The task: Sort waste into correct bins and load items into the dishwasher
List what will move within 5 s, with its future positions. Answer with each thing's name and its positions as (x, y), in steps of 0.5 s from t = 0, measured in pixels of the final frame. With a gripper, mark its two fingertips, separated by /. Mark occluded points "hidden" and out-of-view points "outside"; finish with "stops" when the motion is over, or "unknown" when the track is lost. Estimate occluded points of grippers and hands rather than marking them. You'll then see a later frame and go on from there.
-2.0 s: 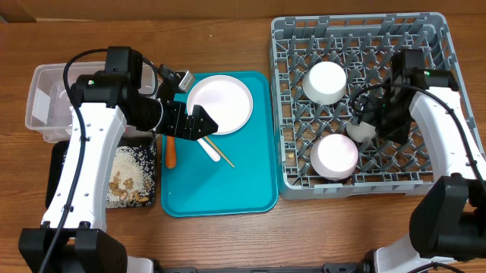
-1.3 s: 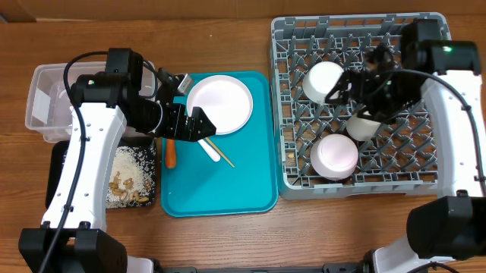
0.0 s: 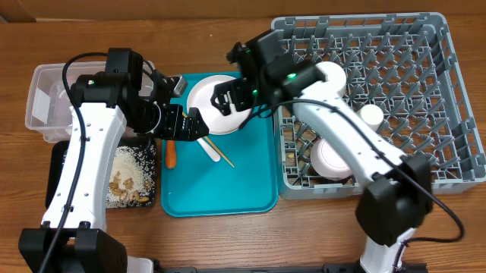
pale pink plate: (219, 105) (219, 105) (219, 105) (219, 105) (218, 105) (218, 105) (217, 105) (215, 108) (216, 102) (218, 94) (219, 86)
robot's right gripper: (214, 103)/(245, 94) (223, 101)/(256, 94) (231, 100)/(250, 97) (235, 103)/(254, 99) (239, 104)/(254, 100) (236, 106)/(257, 101) (242, 105)/(251, 103) (246, 102)/(246, 102) (246, 103)/(246, 103) (247, 100)/(247, 100) (257, 75)/(257, 75)

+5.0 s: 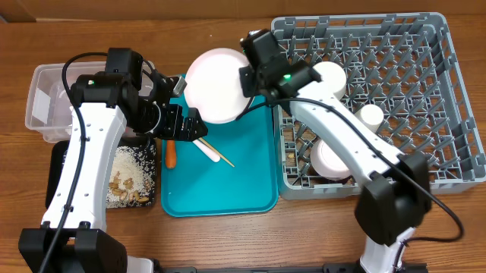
pale pink plate: (219, 86) (286, 55) (361, 44) (399, 38) (404, 39) (398, 45) (392, 49) (386, 53) (382, 54) (387, 55) (387, 59)
robot's right gripper: (257, 75)/(257, 75) (335, 52)/(335, 52) (406, 41)/(407, 41) (427, 41)/(427, 41) (432, 35)/(433, 35) (425, 29)/(425, 29) (415, 40)/(416, 40) (413, 38)/(413, 38) (409, 38)/(409, 38) (419, 39)/(419, 38) (412, 46)/(412, 46)

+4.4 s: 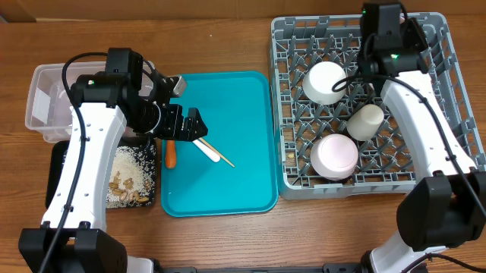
pale pink plate: (387, 55) (389, 58) (381, 67) stops
robot's left gripper: (174, 131)/(206, 131) (174, 131)/(206, 131) (174, 131)/(206, 131) (174, 131)/(206, 131) (174, 131)/(206, 131) (174, 131)/(206, 131) (174, 131)/(206, 131) (160, 127)/(194, 125) (76, 126)/(113, 109) stops
robot's right gripper: (415, 38)/(415, 38) (415, 43)/(415, 43) (394, 51)/(400, 48) (366, 52)/(391, 37) (327, 47)/(357, 31) (267, 79)/(298, 65) (233, 117)/(264, 104) (227, 133)/(258, 121) (196, 144)/(221, 129) (184, 153)/(191, 148) (185, 138)/(188, 136)

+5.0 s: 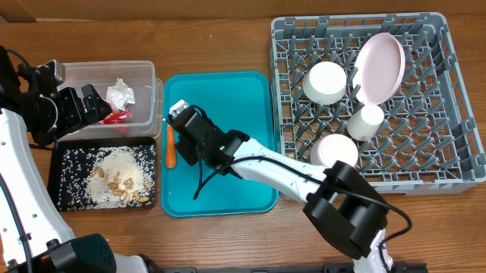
white plastic fork: hidden hidden hidden hidden hidden hidden hidden (197, 151) (197, 149) (206, 135) (244, 110)
robot's right gripper: (185, 138)/(188, 136) (187, 141)/(191, 139) (185, 145)/(192, 139) (185, 148)/(195, 139) (189, 145)/(194, 142) (192, 147)/(197, 143) (194, 147)/(196, 144) (194, 151)/(196, 149) (195, 153)/(197, 152) (196, 138)/(199, 136) (243, 101)/(246, 100)

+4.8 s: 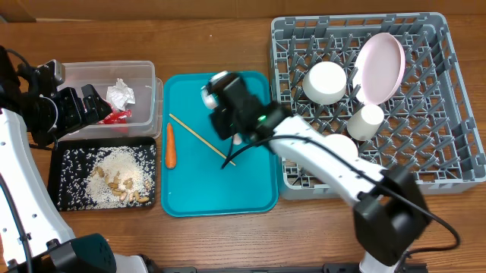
white plastic fork: (222, 116) (278, 100) (308, 94) (306, 98) (301, 99) (298, 102) (294, 108) (289, 112) (285, 114) stops
robot's right gripper: (223, 113)/(225, 112) (276, 93)/(279, 92) (313, 92)/(316, 92) (302, 96)/(304, 96) (299, 97)/(300, 97) (297, 102)/(297, 102) (294, 109)/(295, 109) (289, 110)/(296, 110) (279, 92)/(288, 92) (212, 122)/(228, 115) (201, 140)/(214, 131)

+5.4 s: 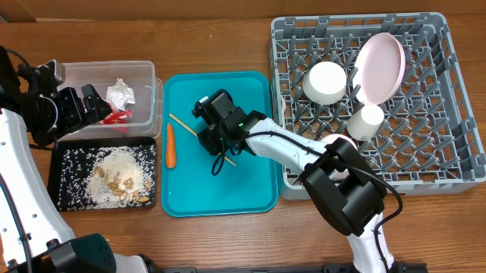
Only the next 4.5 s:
wooden chopstick: (203, 140) (203, 140) (203, 140) (203, 140) (202, 140) (202, 141) (205, 142) (207, 142) (222, 117) (254, 100)
robot's right gripper: (201, 142)/(213, 134) (194, 145)/(205, 133) (193, 141)/(204, 129) (196, 144)/(205, 135) (201, 140)/(201, 140) (201, 140)/(201, 140) (205, 141)/(205, 141) (206, 139)/(206, 139) (222, 113)/(222, 113) (255, 96)/(255, 96)

